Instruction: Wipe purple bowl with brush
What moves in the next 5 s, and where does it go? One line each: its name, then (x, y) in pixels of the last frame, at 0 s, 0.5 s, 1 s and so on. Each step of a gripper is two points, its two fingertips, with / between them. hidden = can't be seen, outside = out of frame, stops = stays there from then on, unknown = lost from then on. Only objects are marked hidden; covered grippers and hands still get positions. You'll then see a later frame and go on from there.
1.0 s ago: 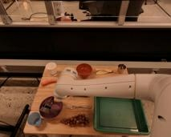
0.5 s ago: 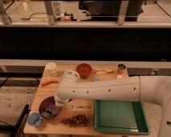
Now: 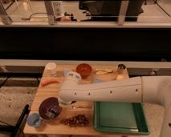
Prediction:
dark scrub brush: (54, 111) (56, 108) (55, 107) (52, 105) (49, 105) (48, 106) (49, 110) (51, 110) (54, 110) (55, 108) (52, 106)
robot's right gripper: (61, 102)/(62, 101) (64, 99)/(64, 98) (62, 97)/(62, 96) (58, 96)/(58, 94) (56, 95)/(56, 94) (55, 97)/(56, 96) (56, 100)/(56, 99) (58, 102)/(58, 101) (60, 100)/(60, 99) (61, 98)/(61, 97) (59, 95)/(59, 94)

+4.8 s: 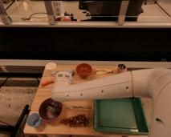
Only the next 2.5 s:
dark scrub brush: (54, 106) (50, 106) (50, 107) (49, 108) (49, 109) (49, 110)
robot's right gripper: (60, 96)/(60, 95) (57, 95)/(57, 94) (55, 96)/(55, 95) (57, 97)/(57, 96) (55, 101)/(56, 94) (53, 107)/(56, 88)

